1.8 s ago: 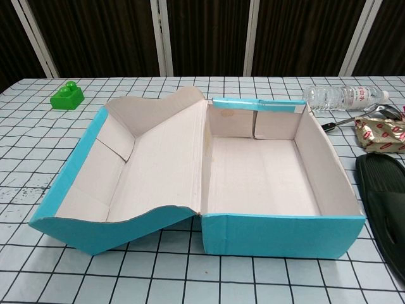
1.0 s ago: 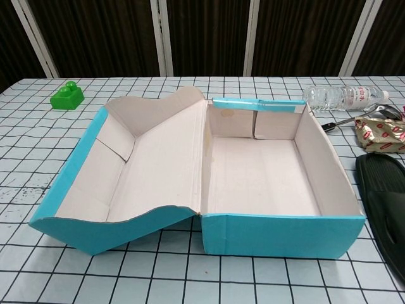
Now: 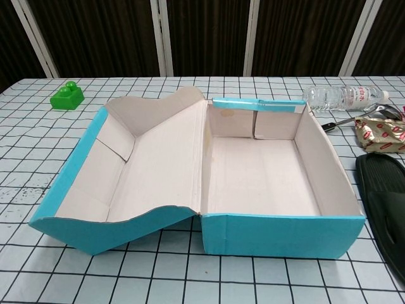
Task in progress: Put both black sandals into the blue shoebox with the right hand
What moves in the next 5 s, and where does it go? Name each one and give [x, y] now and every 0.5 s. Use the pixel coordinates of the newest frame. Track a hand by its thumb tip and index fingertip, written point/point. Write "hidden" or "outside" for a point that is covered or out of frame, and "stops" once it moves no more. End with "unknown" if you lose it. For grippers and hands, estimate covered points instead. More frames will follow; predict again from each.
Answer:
black sandal: [394, 217] [394, 217] [394, 215] [395, 212] [397, 199] [398, 142] [377, 93] [318, 73] [285, 90] [260, 122] [251, 135]
right robot hand: outside outside outside outside outside outside [397, 110]/[389, 51] [342, 84]/[336, 38] [299, 93]/[300, 60] [271, 124]/[275, 93] [258, 138]/[265, 110]

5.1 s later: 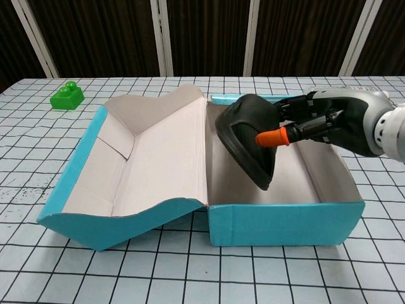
black sandal: [249, 136] [248, 148] [248, 158] [251, 166] [251, 169] [244, 169] stops
right robot hand: [256, 140]/[264, 112] [254, 152]/[261, 124] [254, 167]/[260, 139] [254, 189]/[262, 154] [252, 201]/[263, 158] [247, 198]/[257, 151] [249, 199]/[255, 145] [250, 205]/[254, 139] [258, 200]/[254, 133] [268, 200]/[258, 132] [271, 169]/[263, 101]

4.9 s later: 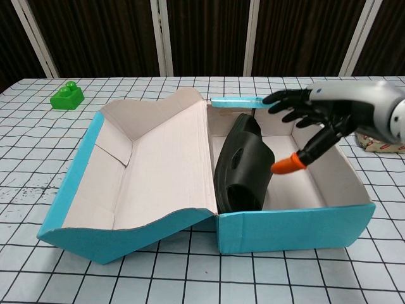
robot's right hand: [273, 133] outside outside outside outside outside outside outside outside outside outside

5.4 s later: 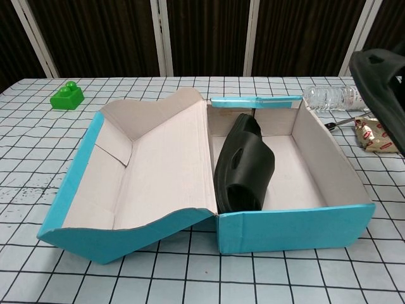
black sandal: [244, 168] [244, 168] [244, 168] [241, 174] [238, 180] [237, 181] [239, 181] [246, 182] [249, 183] [249, 181] [250, 179]
black sandal: [390, 105] [323, 96] [289, 116] [279, 139] [275, 160] [275, 165] [279, 166] [283, 170] [284, 172] [286, 172] [288, 171]
blue shoebox: [205, 175] [205, 175] [205, 175] [204, 178] [203, 182] [202, 183] [204, 183] [210, 186] [212, 188] [214, 185] [217, 183]
right robot hand: outside [331, 66]/[320, 34] [294, 86]/[286, 53] [285, 112]/[277, 79] [282, 137]/[275, 104] [282, 148]/[275, 113] [287, 155]/[277, 117] [293, 164]/[281, 123] [294, 168]/[281, 125] [295, 167]/[278, 118] [301, 173]/[278, 114]

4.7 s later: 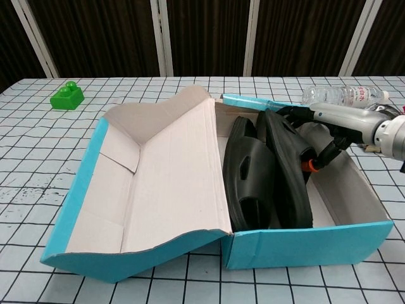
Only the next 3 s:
black sandal: [250, 179] [251, 179] [244, 181] [240, 182] stops
blue shoebox: [216, 184] [217, 183] [210, 183] [206, 184] stops
right robot hand: [296, 167]/[276, 113] [304, 178]/[280, 115] [307, 174]/[278, 114] [311, 170]/[278, 110] [320, 149]/[285, 83] [382, 87]/[350, 44] outside

